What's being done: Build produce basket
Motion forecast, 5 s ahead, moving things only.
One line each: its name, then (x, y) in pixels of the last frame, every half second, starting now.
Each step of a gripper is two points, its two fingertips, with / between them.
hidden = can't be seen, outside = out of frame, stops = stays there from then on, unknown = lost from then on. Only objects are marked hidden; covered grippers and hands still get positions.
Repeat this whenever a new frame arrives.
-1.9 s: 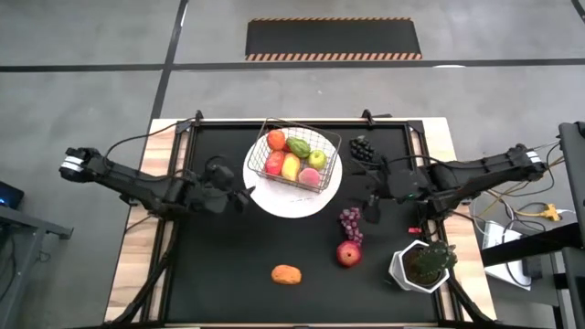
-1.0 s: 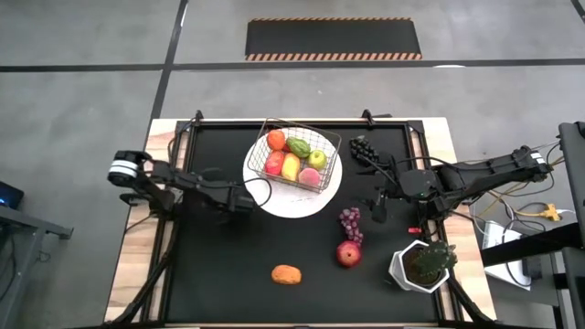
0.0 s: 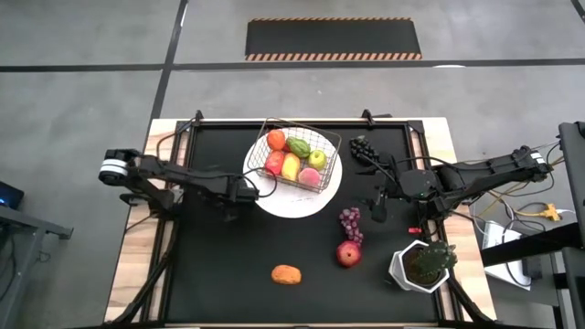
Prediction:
black grape bunch: hidden hidden (283, 179) hidden hidden hidden hidden (281, 153) stops
left gripper: (225, 196)/(225, 207) (255, 184)/(255, 194) (279, 168)/(278, 177) (283, 145)/(282, 154) (280, 148)/(280, 158) (280, 148)/(280, 160) (283, 145)/(283, 165) (293, 185)/(287, 213) (300, 213)/(290, 241) (296, 207)/(287, 234) (295, 203)/(289, 226)
right gripper: (356, 173)/(352, 198) (355, 173)/(351, 198) (355, 174)/(351, 198) (355, 174)/(351, 199) (354, 176)/(350, 199) (354, 176)/(350, 199) (354, 176)/(350, 199) (351, 178)/(346, 201) (344, 206)/(344, 228) (341, 231)/(351, 258) (342, 239)/(353, 265)

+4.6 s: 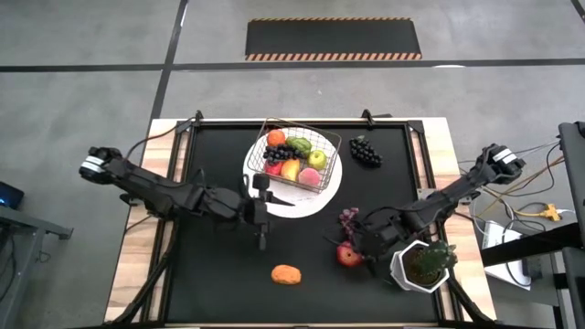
red pomegranate: (348, 253) (350, 254) (352, 255) (351, 253) (346, 246) (324, 209) (304, 168) (301, 159) stops
left gripper: (295, 205)/(286, 231) (295, 203)/(289, 225) (295, 201)/(292, 219) (294, 200)/(294, 216) (294, 201)/(294, 216) (282, 197)/(282, 211) (268, 191)/(268, 206) (264, 190)/(264, 205) stops
right gripper: (340, 236)/(353, 264) (342, 239)/(354, 265) (344, 243)/(354, 266) (345, 242)/(352, 263) (343, 235)/(346, 255) (322, 199)/(325, 218) (304, 156)/(305, 179) (302, 148)/(301, 171) (303, 147)/(302, 170) (304, 147)/(302, 170) (309, 143)/(303, 173)

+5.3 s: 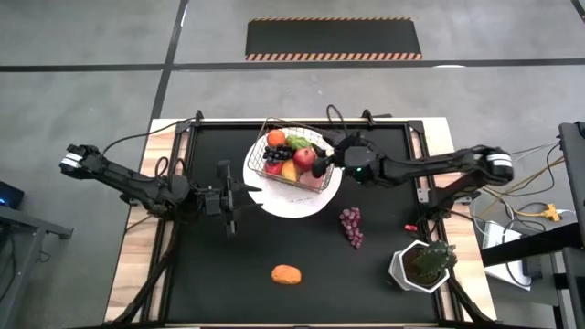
black grape bunch: (365, 152) hidden hidden hidden hidden hidden hidden hidden hidden hidden (319, 145)
right gripper: (310, 143)/(305, 174) (343, 142)/(342, 167) (349, 142)/(346, 167) (356, 142)/(351, 166) (361, 143)/(355, 165) (364, 145)/(357, 162) (366, 146)/(359, 159) (364, 138)/(359, 149) (356, 135)/(353, 145) (338, 139)/(336, 149) (323, 143)/(322, 153)

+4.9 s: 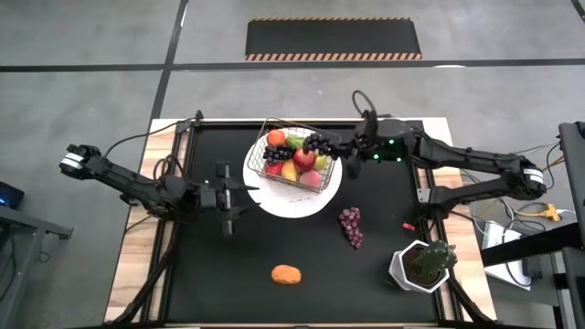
left gripper: (260, 188)/(261, 204) (261, 190)/(261, 205) (262, 191)/(262, 206) (262, 192)/(262, 206) (262, 192)/(262, 206) (263, 194)/(261, 209) (265, 202)/(261, 219) (276, 221)/(268, 239) (280, 224)/(274, 242) (273, 205)/(275, 220) (259, 190)/(264, 203)
right gripper: (324, 143)/(323, 153) (322, 143)/(320, 153) (321, 145)/(320, 155) (323, 146)/(320, 160) (320, 143)/(317, 166) (319, 165)/(317, 189) (331, 192)/(332, 217) (338, 203)/(345, 231) (343, 215)/(355, 236) (345, 224)/(359, 230) (345, 221)/(354, 226)

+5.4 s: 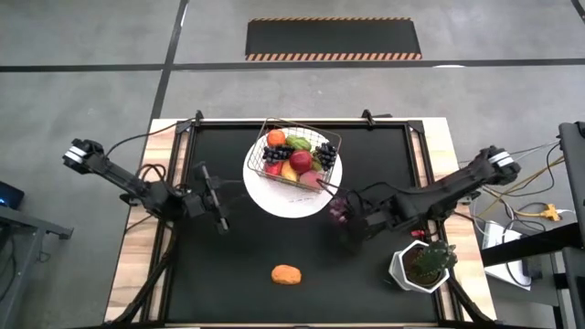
purple grape bunch: (342, 214) (325, 196) (308, 177) (292, 159) (292, 159) (292, 160) (292, 163) (290, 170) stops
left gripper: (244, 181)/(250, 195) (243, 180)/(248, 194) (242, 179)/(247, 193) (240, 178)/(246, 192) (240, 178)/(246, 192) (240, 178)/(246, 192) (240, 178)/(246, 192) (240, 178)/(246, 192) (240, 184)/(245, 198) (253, 203)/(253, 220) (283, 231)/(277, 250)
right gripper: (340, 211)/(346, 220) (325, 192)/(328, 202) (310, 173)/(309, 183) (294, 154)/(291, 164) (294, 155)/(291, 165) (294, 155)/(291, 165) (295, 154)/(290, 172) (296, 154)/(290, 174) (307, 166)/(302, 186) (313, 180)/(309, 196) (320, 184)/(318, 199)

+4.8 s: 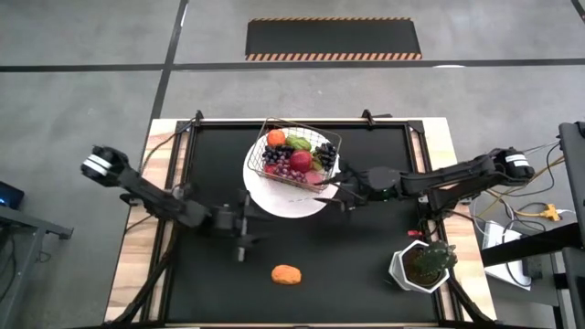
orange bread roll: (286, 274) (286, 274) (286, 274) (286, 274) (286, 274) (286, 271) (288, 247) (286, 223) (279, 207) (275, 198) (273, 198)
left gripper: (272, 220)/(269, 239) (288, 244)/(281, 266) (288, 258)/(281, 282) (288, 262)/(282, 283) (288, 265)/(283, 283) (287, 262)/(283, 280) (288, 239)/(284, 256) (284, 214)/(281, 232) (277, 197)/(275, 216) (273, 187)/(270, 207) (271, 187)/(268, 207)
right gripper: (315, 184)/(313, 198) (323, 186)/(322, 200) (325, 188)/(325, 202) (325, 189)/(326, 203) (325, 189)/(326, 203) (325, 189)/(326, 203) (325, 189)/(326, 203) (321, 185)/(321, 199) (313, 177)/(312, 194) (303, 175)/(301, 195) (287, 181)/(287, 206)

